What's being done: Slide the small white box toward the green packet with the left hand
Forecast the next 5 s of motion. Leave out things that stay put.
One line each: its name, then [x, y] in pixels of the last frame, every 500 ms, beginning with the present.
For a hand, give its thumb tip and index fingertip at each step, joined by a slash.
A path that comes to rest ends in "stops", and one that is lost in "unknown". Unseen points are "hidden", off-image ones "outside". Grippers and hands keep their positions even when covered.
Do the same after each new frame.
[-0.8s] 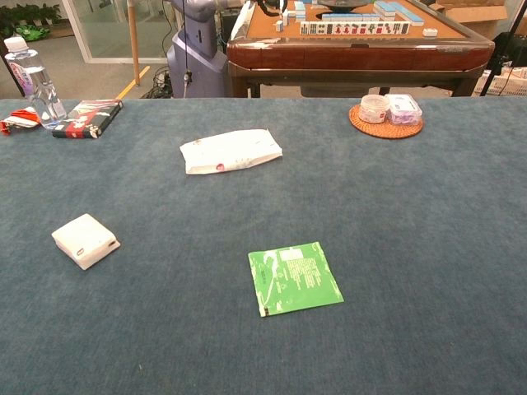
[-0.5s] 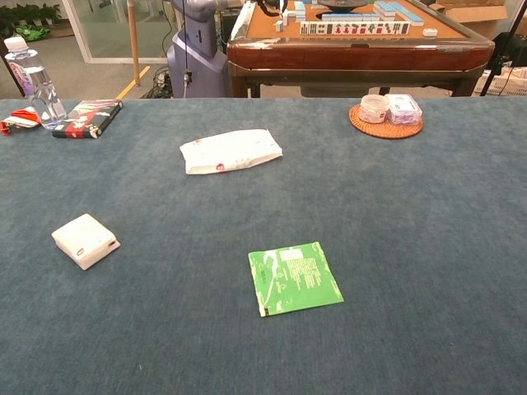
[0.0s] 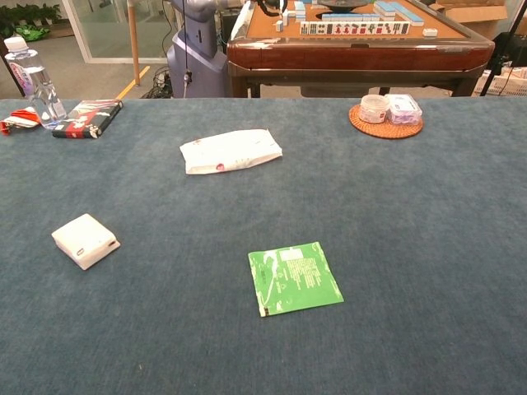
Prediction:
small white box: [86, 241] [86, 241] [86, 241] [86, 241] [86, 241] [88, 240] [108, 234] [129, 226] [147, 220] [165, 215] [188, 213]
left robot hand: outside outside [1, 239]/[52, 147] [26, 244]/[74, 155] [42, 243]/[88, 158] [56, 241]/[100, 159] [80, 234]/[123, 154] [103, 225]/[143, 147] [123, 215]/[162, 140] [144, 209]/[184, 138] [168, 206]/[209, 139]

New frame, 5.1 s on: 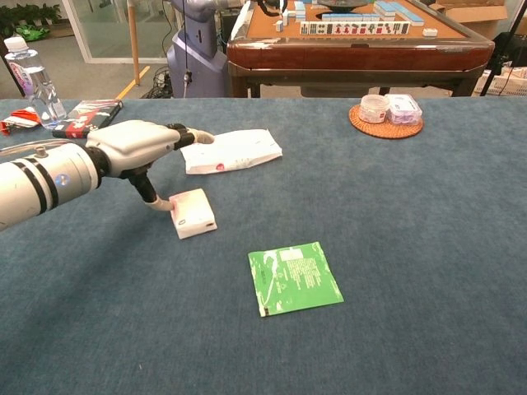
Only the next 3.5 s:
small white box: [193, 213] [221, 215] [238, 214] [251, 214] [257, 215] stops
left robot hand: [173, 206]/[213, 139] [201, 208]/[244, 142] [218, 207]/[260, 142] [231, 207]/[275, 142] [226, 204]/[273, 135] [176, 191]/[222, 117] [74, 167]/[117, 100] outside

